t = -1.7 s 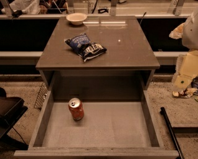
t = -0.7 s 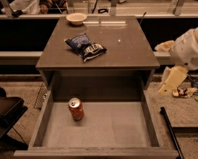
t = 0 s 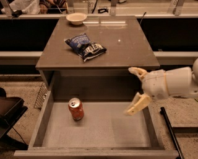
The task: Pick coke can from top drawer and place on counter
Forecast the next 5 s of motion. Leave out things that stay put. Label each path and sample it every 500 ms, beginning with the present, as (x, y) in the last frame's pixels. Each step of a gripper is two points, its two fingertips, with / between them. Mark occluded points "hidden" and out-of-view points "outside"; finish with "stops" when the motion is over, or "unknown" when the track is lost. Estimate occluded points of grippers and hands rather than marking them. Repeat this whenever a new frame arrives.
robot gripper: (129, 69)/(125, 113) (117, 70)/(111, 115) (112, 72)/(105, 115) (108, 76)/(99, 117) (99, 82)/(90, 121) (91, 87)/(82, 124) (84, 88)/(76, 125) (76, 91)/(69, 125) (72, 94)/(67, 121) (70, 97)/(66, 119) (68, 100)/(65, 116)

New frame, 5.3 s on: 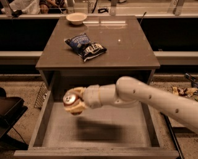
red coke can: (73, 104) (83, 82) (93, 60) (99, 42) (105, 31) (105, 29) (107, 26) (117, 17) (125, 14) (131, 16) (132, 16)
robot gripper: (67, 92)/(64, 109) (78, 68)/(73, 84) (90, 44)/(83, 60) (99, 27)/(88, 40) (105, 17)/(94, 29) (106, 15)/(95, 26) (109, 11)/(97, 22) (118, 5)/(107, 12) (126, 3)/(117, 8) (132, 6)/(123, 10) (134, 7)/(125, 11)

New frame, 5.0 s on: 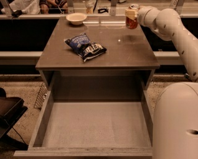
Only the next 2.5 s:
red coke can: (132, 16) (131, 18) (129, 21) (128, 24) stops
robot gripper: (134, 7)/(125, 11) (132, 9)/(124, 13) (130, 13)/(122, 17) (129, 16)/(121, 19) stops

